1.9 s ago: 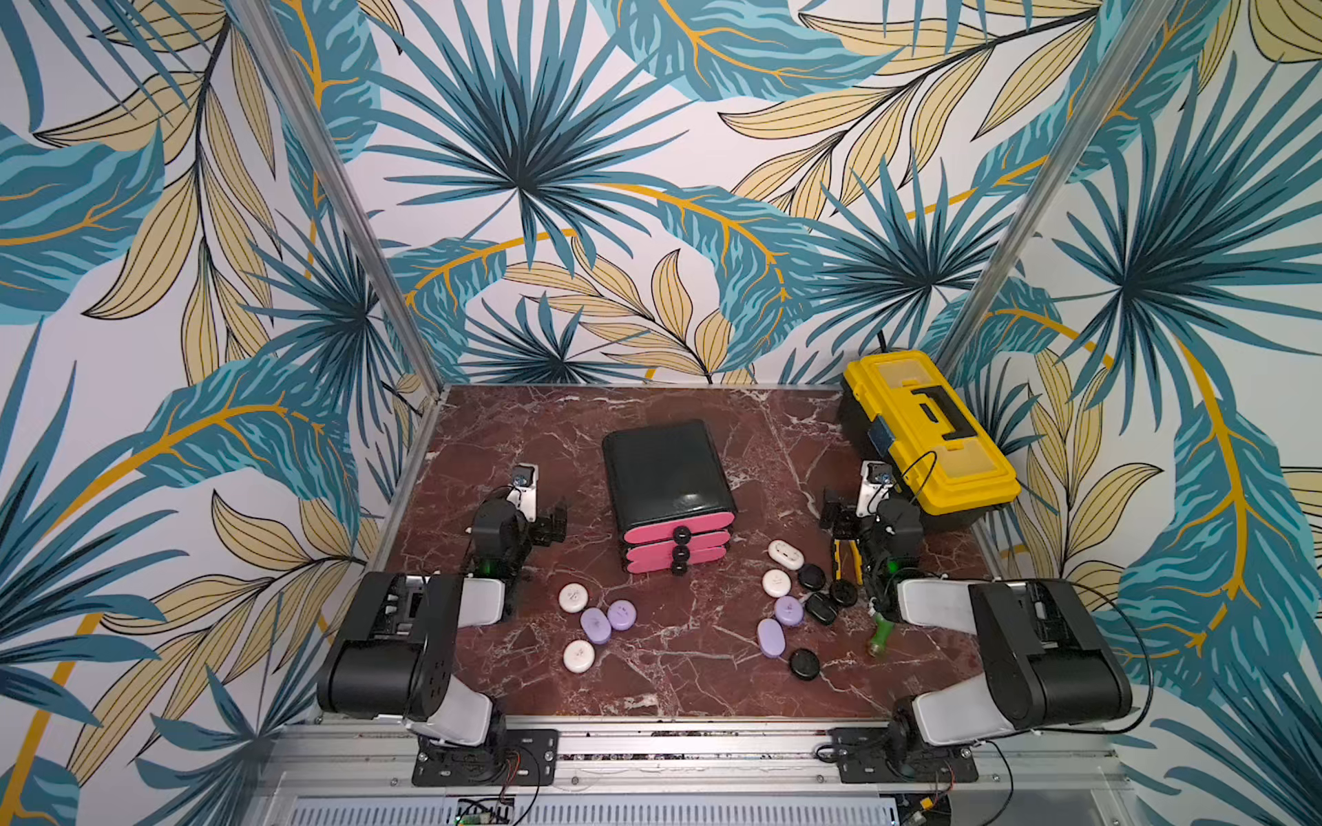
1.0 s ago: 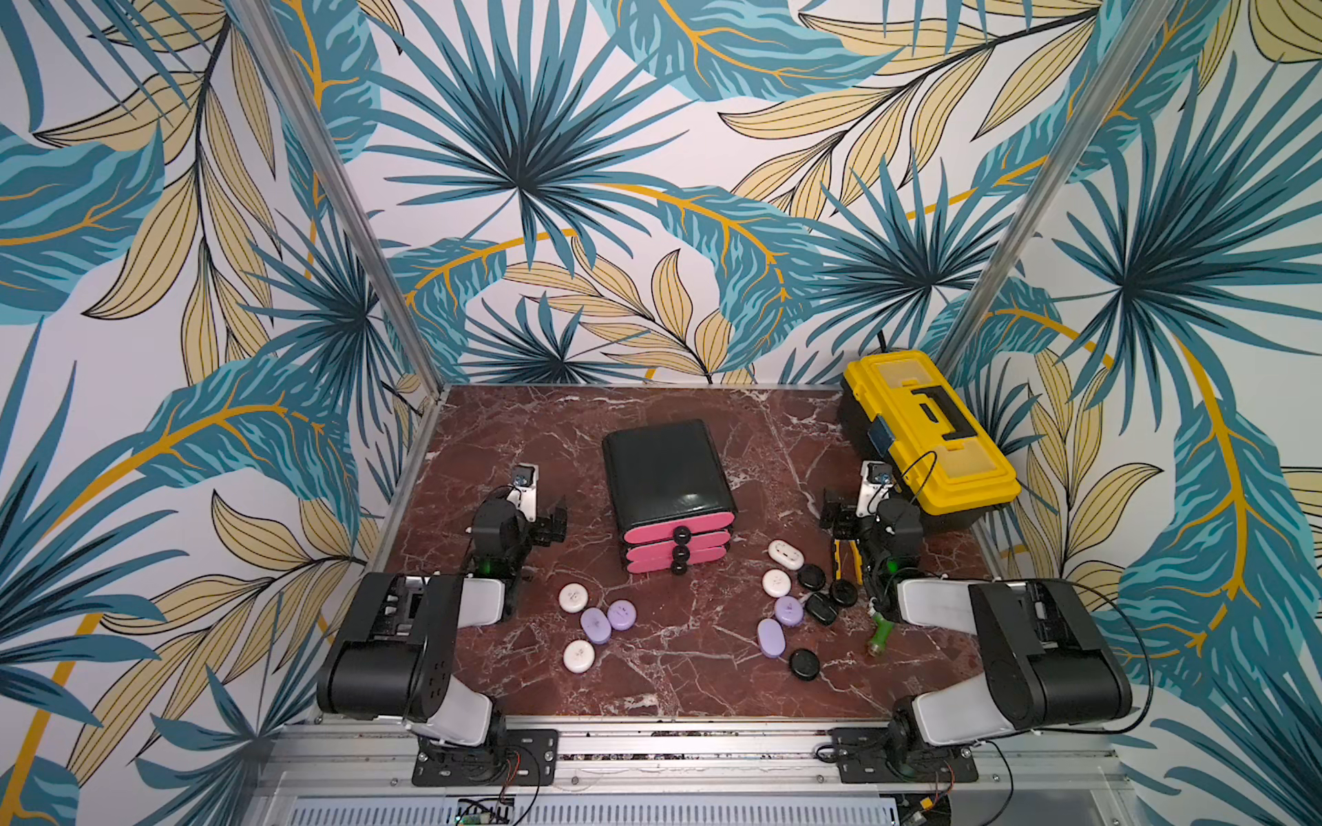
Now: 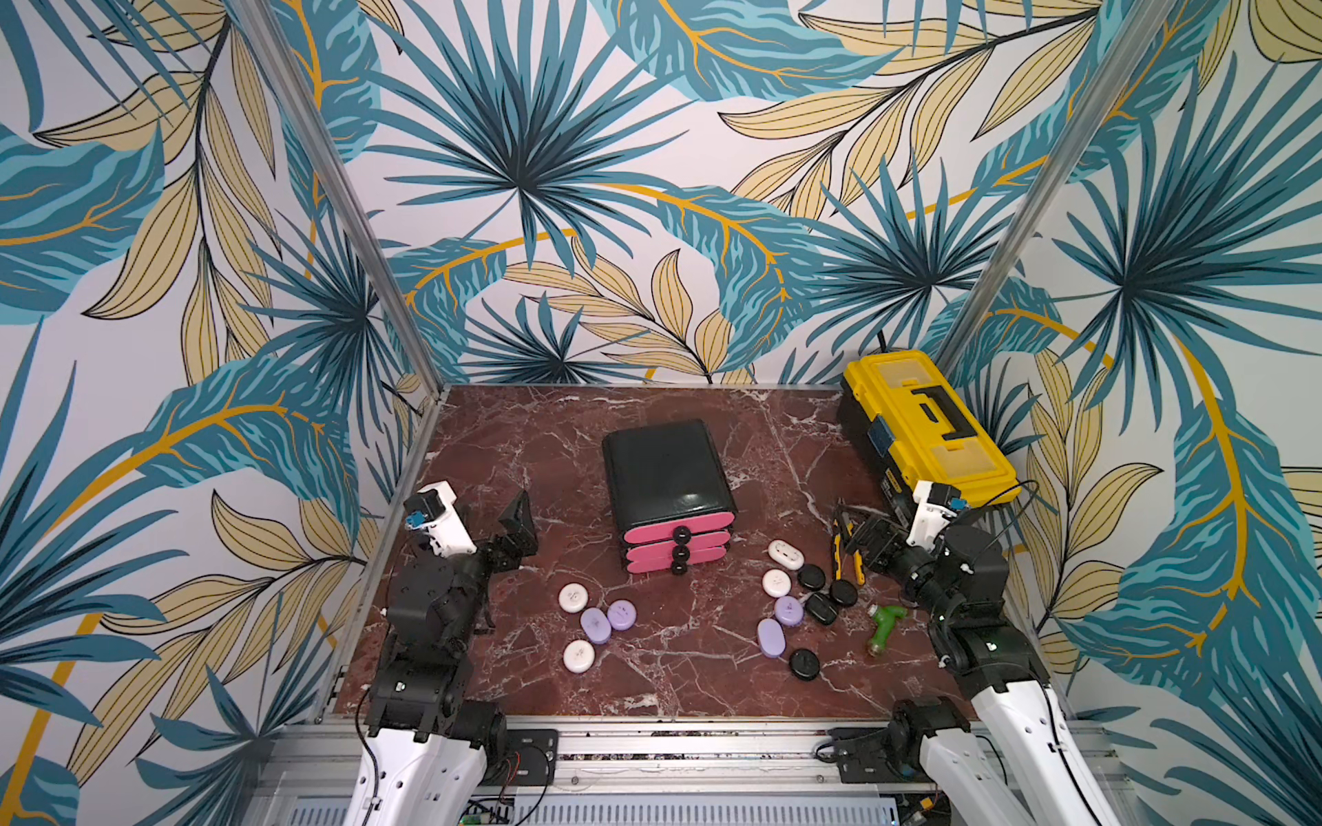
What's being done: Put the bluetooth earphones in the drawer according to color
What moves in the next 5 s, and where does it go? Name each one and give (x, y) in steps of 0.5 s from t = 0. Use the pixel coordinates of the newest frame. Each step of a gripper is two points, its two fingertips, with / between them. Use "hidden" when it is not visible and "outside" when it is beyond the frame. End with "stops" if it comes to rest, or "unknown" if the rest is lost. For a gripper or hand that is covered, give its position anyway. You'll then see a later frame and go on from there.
pink drawer with black knob: (675, 510) (675, 510) (678, 501) (681, 487) (680, 481) (679, 485) (682, 493) (687, 506) (694, 523) stops
left gripper: (525, 491)/(535, 545) (567, 502)/(579, 541) (612, 495)/(621, 525) (641, 464)/(647, 494) (648, 450)/(654, 479) (646, 452)/(652, 479) (644, 451)/(650, 479) (640, 450)/(646, 479) (633, 452)/(639, 481) (612, 481)/(619, 511) (591, 510)/(600, 541)
right gripper: (839, 504)/(845, 549) (768, 526)/(780, 558) (720, 516)/(733, 543) (698, 495)/(706, 520) (688, 491)/(694, 512) (685, 499)/(691, 517) (688, 513)/(693, 530) (695, 531)/(700, 547) (707, 551)/(711, 566) (710, 552)/(717, 572) (714, 553)/(722, 577)

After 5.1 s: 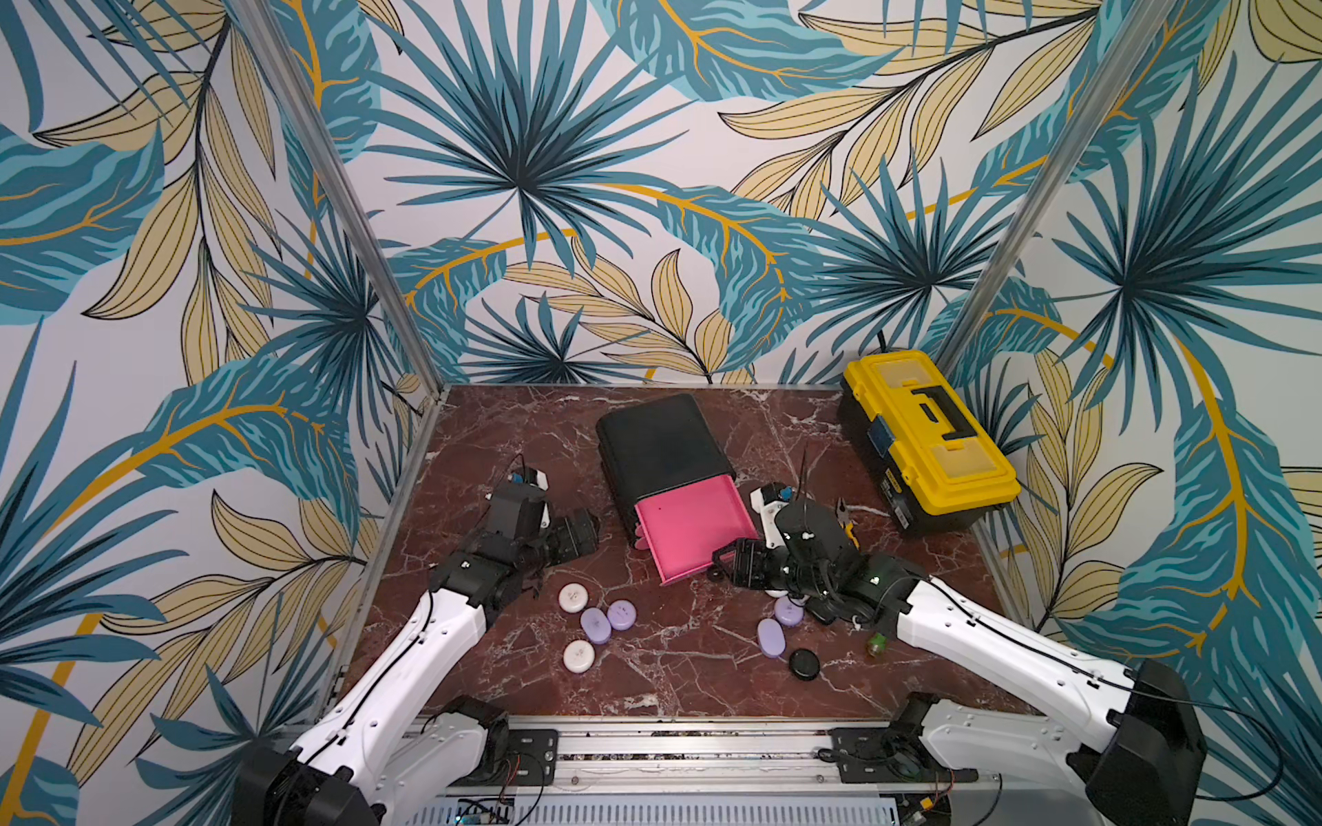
left gripper: (589, 514)/(597, 545) (576, 547)/(587, 578) (587, 572)/(568, 609) (588, 581)/(565, 611) (589, 587)/(564, 611) (591, 592)/(564, 611) (598, 593)/(574, 611) (595, 587)/(570, 605) (641, 547)/(618, 564) (723, 532)/(699, 547) (747, 533)/(719, 546)
right gripper: (715, 553)/(723, 578) (746, 555)/(760, 591) (766, 570)/(777, 605) (768, 571)/(778, 607) (770, 573)/(780, 609) (772, 576)/(783, 611) (773, 576)/(783, 611) (774, 576)/(785, 613) (778, 576)/(788, 613) (784, 578)/(794, 617) (789, 578)/(797, 619)

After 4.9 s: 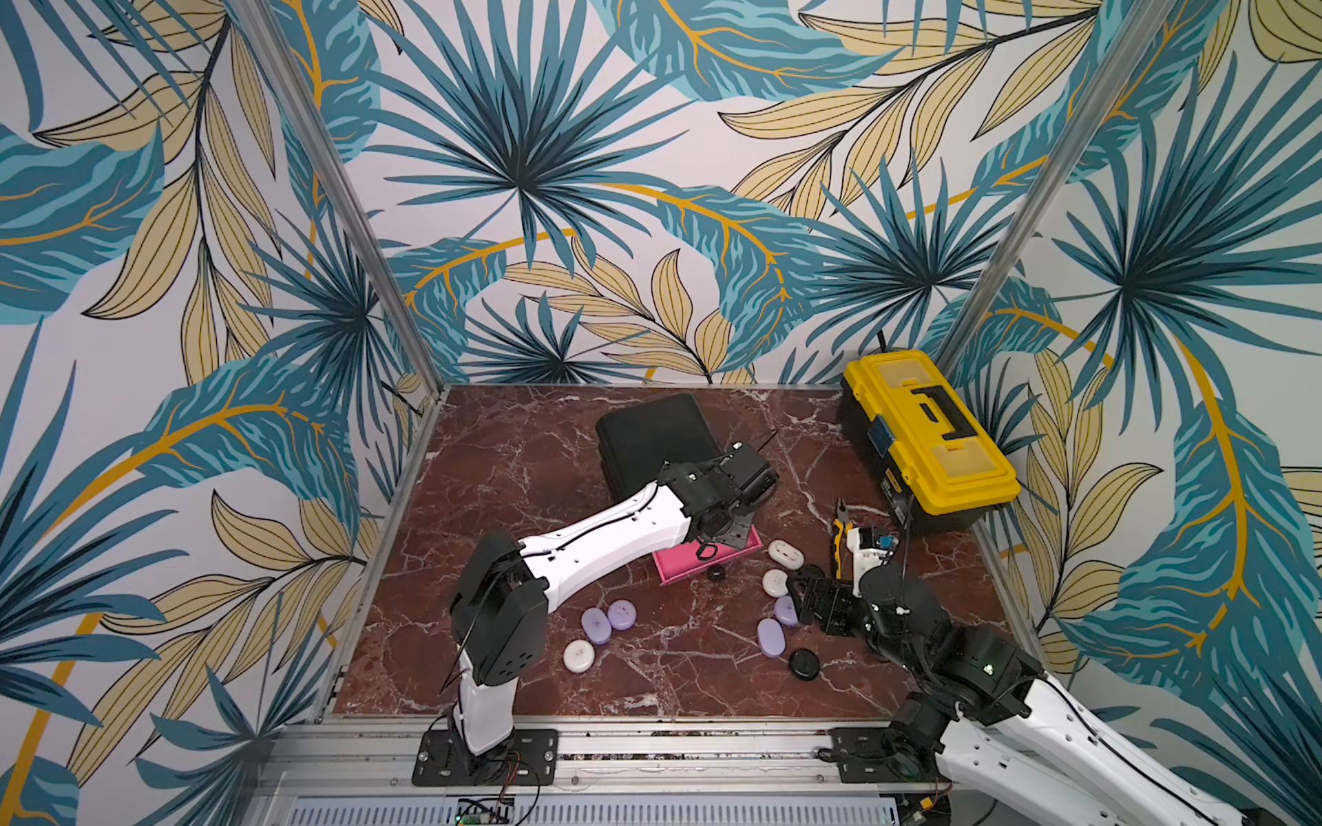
left gripper: (746, 533)/(721, 547) (752, 533)/(713, 541) (688, 526)/(672, 564) (620, 576)/(616, 614) (610, 637)/(573, 657) (609, 654)/(567, 667) (601, 656)/(568, 669) (596, 662)/(566, 672) (592, 658)/(563, 668) (622, 611)/(593, 619) (649, 576)/(624, 594)

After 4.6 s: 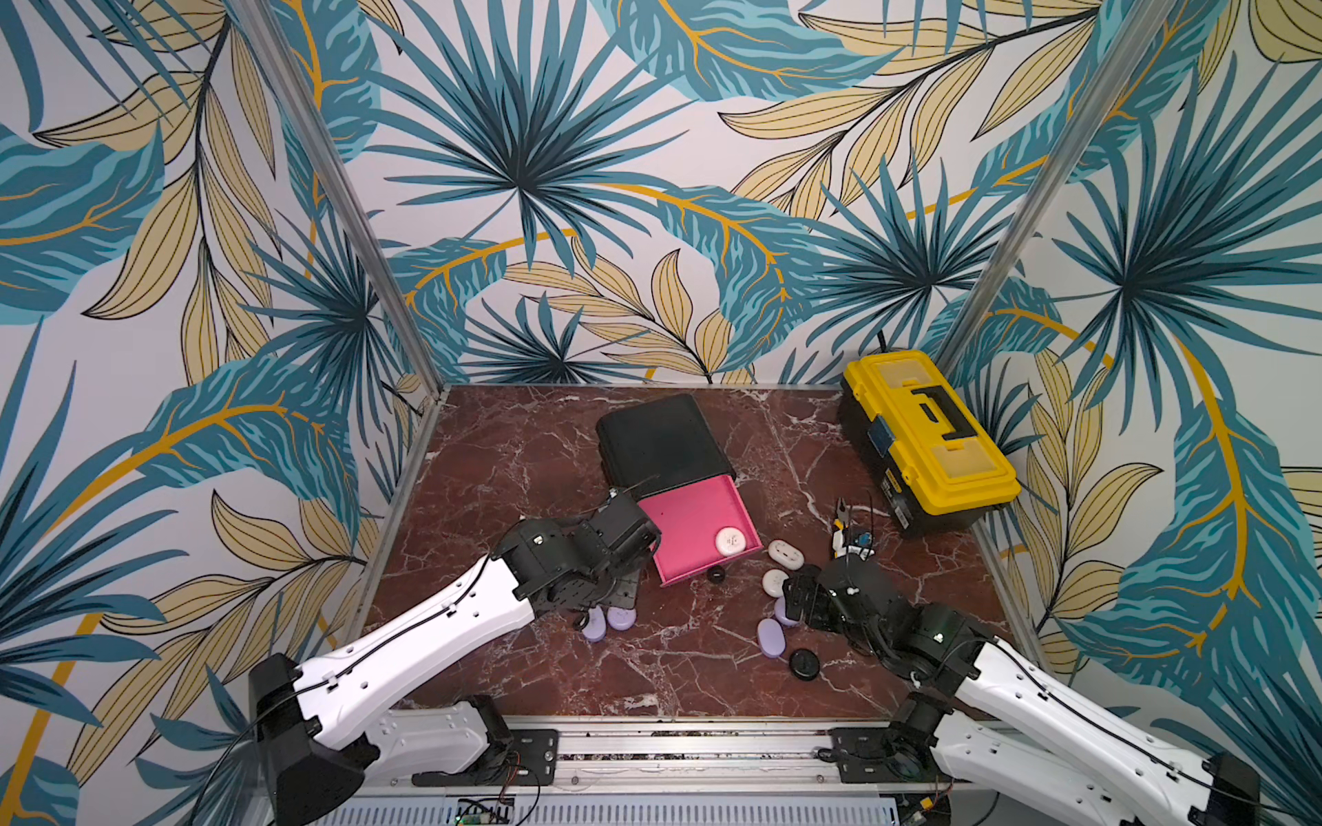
oval white earphone case: (785, 553) (785, 553) (785, 553) (785, 553) hidden hidden hidden (789, 549) (791, 547) (795, 545) (797, 504)
left gripper: (630, 599)/(601, 607) (653, 570)/(630, 591) (677, 541)/(659, 574) (700, 512)/(688, 558) (663, 533)/(656, 577) (626, 553)/(624, 596) (589, 574)/(593, 615) stops
right gripper: (785, 580)/(791, 617) (788, 568)/(792, 605) (790, 555)/(794, 593) (793, 543)/(795, 580) (786, 542)/(797, 573) (778, 542)/(799, 565) (770, 541)/(801, 558) (775, 539)/(804, 549) (775, 543)/(806, 545) (781, 541)/(810, 543) (785, 502)/(810, 506)

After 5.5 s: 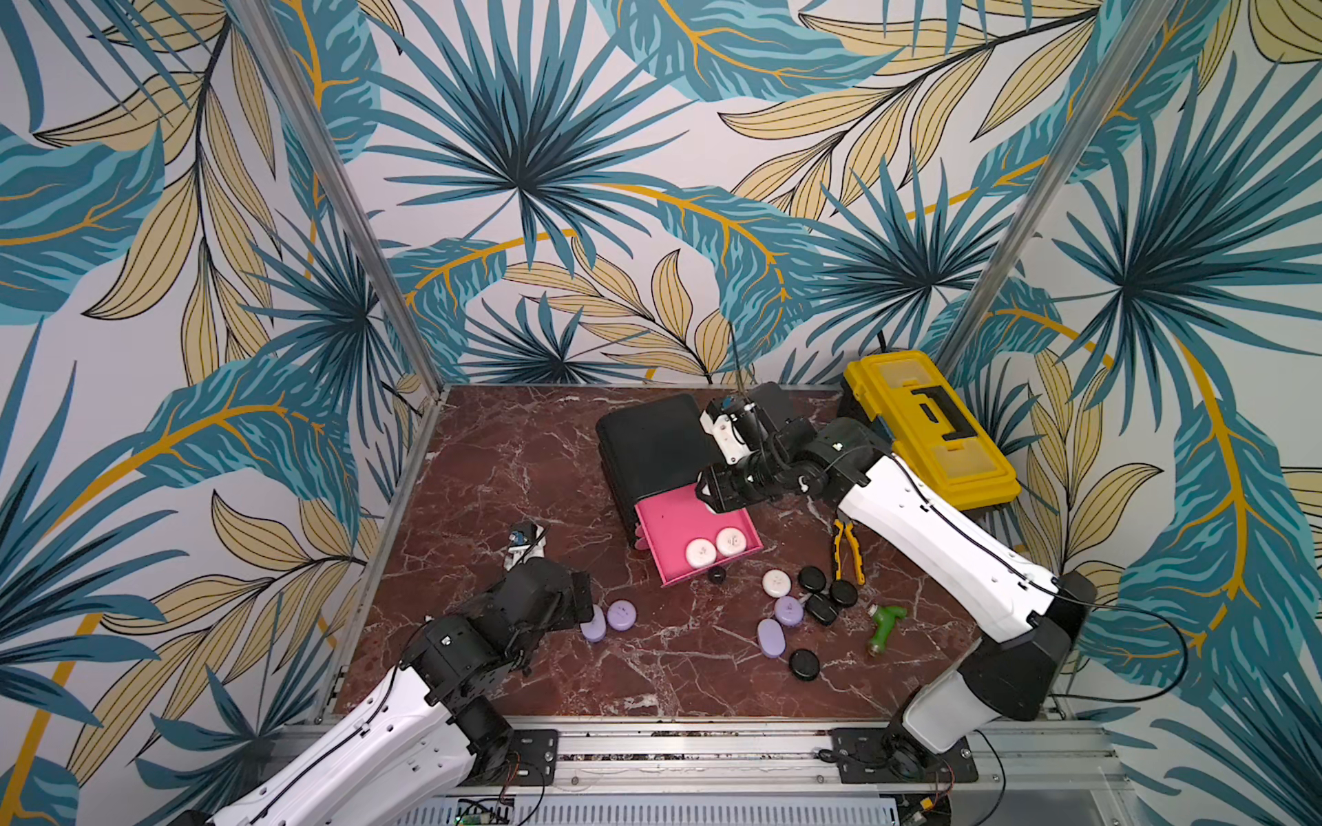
oval white earphone case: (711, 496) (690, 515) (669, 535) stops
right gripper: (700, 494)/(725, 504) (677, 511)/(704, 516) (653, 529)/(684, 529) (701, 535)/(728, 544) (749, 540)/(772, 560) (784, 548)/(806, 572) (771, 559)/(801, 574) (765, 572)/(801, 579) (771, 578)/(806, 580) (776, 582)/(806, 583) (780, 565)/(808, 568)

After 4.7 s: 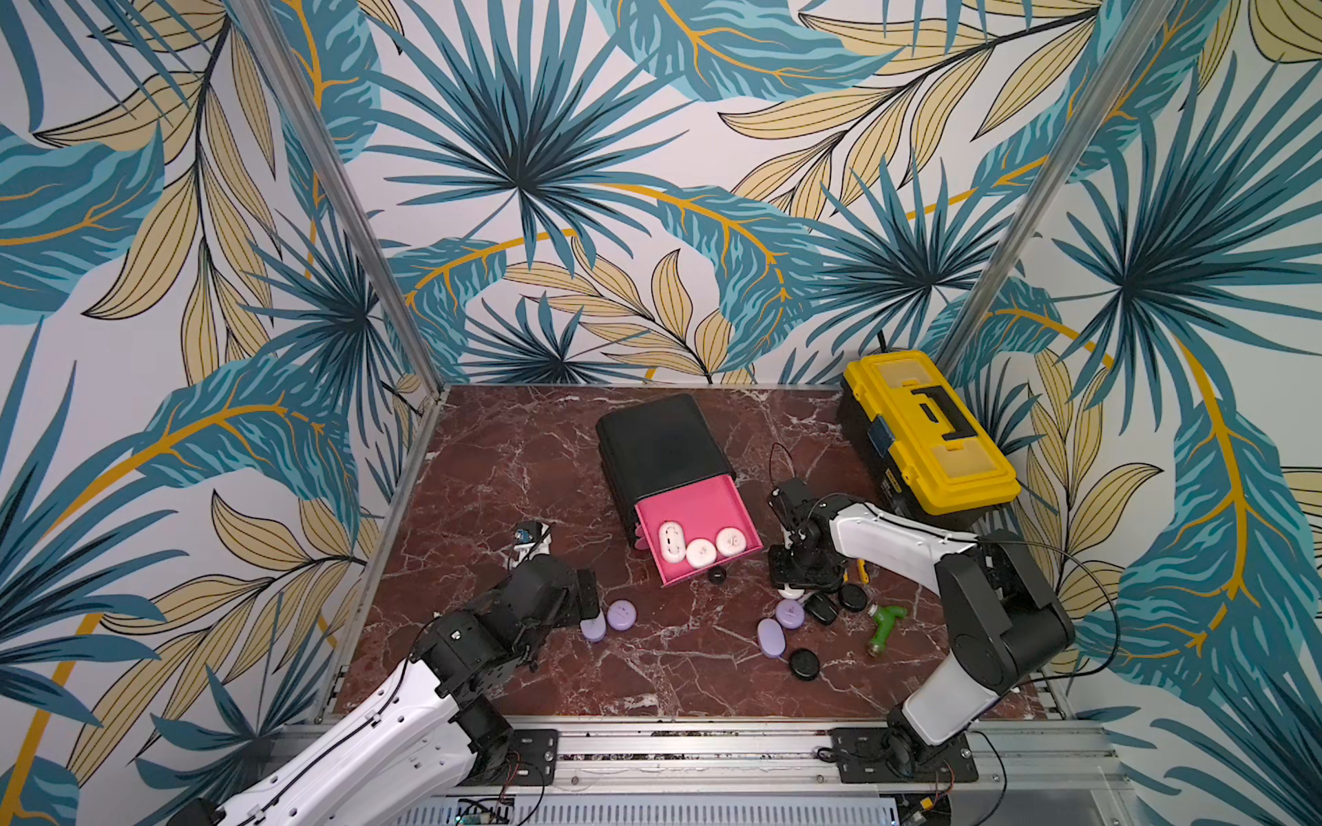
pink drawer with black knob: (698, 529) (698, 529) (698, 529) (698, 529) (698, 529) (698, 529) (698, 529) (697, 527) (694, 522) (684, 496) (680, 485)
round white earphone case: (729, 541) (729, 541) (729, 541) (729, 541) (729, 541) (729, 541) (729, 541) (729, 539) (727, 533) (713, 499) (708, 481)
round white earphone case: (700, 551) (700, 551) (700, 551) (700, 551) (700, 551) (700, 551) (700, 551) (699, 549) (696, 543) (683, 507) (678, 489)
oval white earphone case: (671, 541) (671, 541) (671, 541) (671, 541) (671, 541) (671, 541) (671, 541) (671, 539) (669, 533) (656, 503) (651, 489)
round white earphone case: (791, 586) (795, 557) hidden hidden hidden (704, 525) (704, 525) (704, 522) (702, 516) hidden hidden
left gripper: (593, 574)/(597, 617) (593, 574)/(597, 617) (592, 573)/(596, 617) (591, 572)/(595, 616) (593, 570)/(597, 613) (617, 526)/(619, 570) (661, 444)/(659, 489) (681, 409)/(677, 451) stops
right gripper: (777, 582)/(806, 584) (782, 553)/(809, 557) (751, 535)/(778, 538) (711, 519)/(739, 522) (688, 513)/(722, 514) (702, 523)/(733, 532) (728, 555)/(746, 578) (727, 578)/(744, 600) (713, 568)/(725, 586) (693, 524)/(705, 542) (692, 514)/(706, 534)

